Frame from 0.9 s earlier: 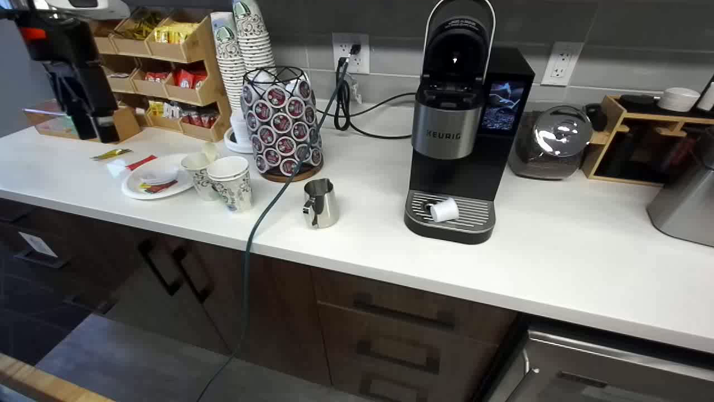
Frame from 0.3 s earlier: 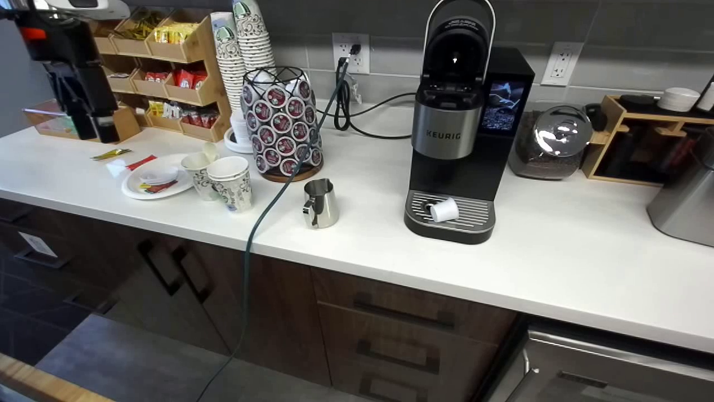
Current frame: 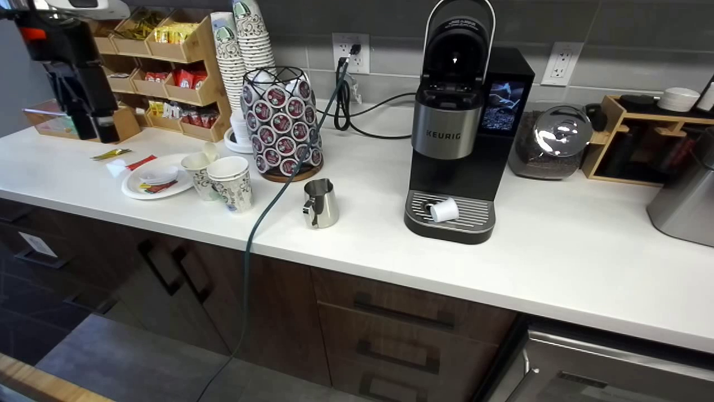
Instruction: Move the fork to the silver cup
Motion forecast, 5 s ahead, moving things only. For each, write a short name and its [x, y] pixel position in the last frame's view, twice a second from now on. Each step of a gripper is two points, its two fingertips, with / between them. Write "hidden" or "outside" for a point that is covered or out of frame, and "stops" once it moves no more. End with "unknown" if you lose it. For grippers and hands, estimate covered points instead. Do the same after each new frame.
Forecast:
pale disposable fork: [209, 172] [209, 172] [209, 172] [209, 172] [209, 172] [209, 172] [209, 172] [209, 173] [201, 162] [183, 136] [165, 109]
gripper: [112, 142]/[91, 140] [112, 142]/[91, 140] [130, 136]/[103, 131] [157, 144]/[124, 129] [177, 151]/[140, 136] [207, 152]/[174, 138] [205, 157]/[183, 149] [205, 163]/[189, 156] [209, 159]/[205, 158] [193, 140]/[189, 139] [145, 84]/[140, 84]

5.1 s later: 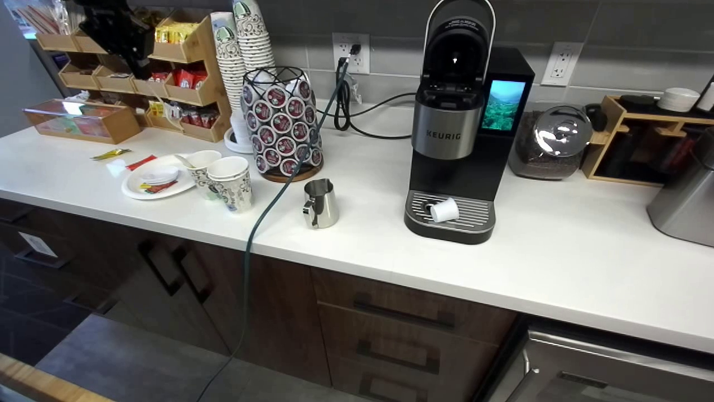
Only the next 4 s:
pale disposable fork: [161, 102] [172, 113] [194, 121] [232, 126] [264, 135] [287, 150] [309, 165] [314, 181] [314, 193]
gripper: [148, 79]/[144, 78] [160, 96]/[156, 95] [179, 100]/[175, 99] [214, 98]/[211, 97] [257, 116]/[255, 114] [285, 131]/[283, 128] [298, 142]/[296, 139] [304, 157]/[303, 155] [303, 157]/[299, 144]

